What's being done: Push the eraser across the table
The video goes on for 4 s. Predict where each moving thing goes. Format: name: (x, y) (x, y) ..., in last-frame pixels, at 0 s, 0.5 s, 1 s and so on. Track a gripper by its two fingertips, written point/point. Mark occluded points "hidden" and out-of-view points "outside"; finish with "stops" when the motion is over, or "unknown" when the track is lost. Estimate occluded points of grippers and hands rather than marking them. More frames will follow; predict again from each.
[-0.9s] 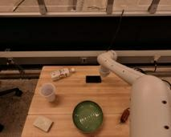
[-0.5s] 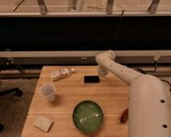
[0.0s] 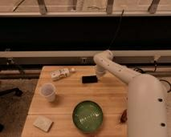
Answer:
black rectangular eraser: (90, 79) (87, 80) (85, 80) (83, 80) (81, 81) (79, 81) (77, 82) (75, 82) (73, 83)
robot's right gripper: (99, 79)/(98, 78) (97, 79)/(97, 78) (95, 79)/(94, 77) (93, 79)/(92, 78) (91, 79)/(90, 78) (89, 79)/(88, 78) (87, 80)/(86, 79) (84, 80)/(83, 80) (81, 81)/(80, 80)

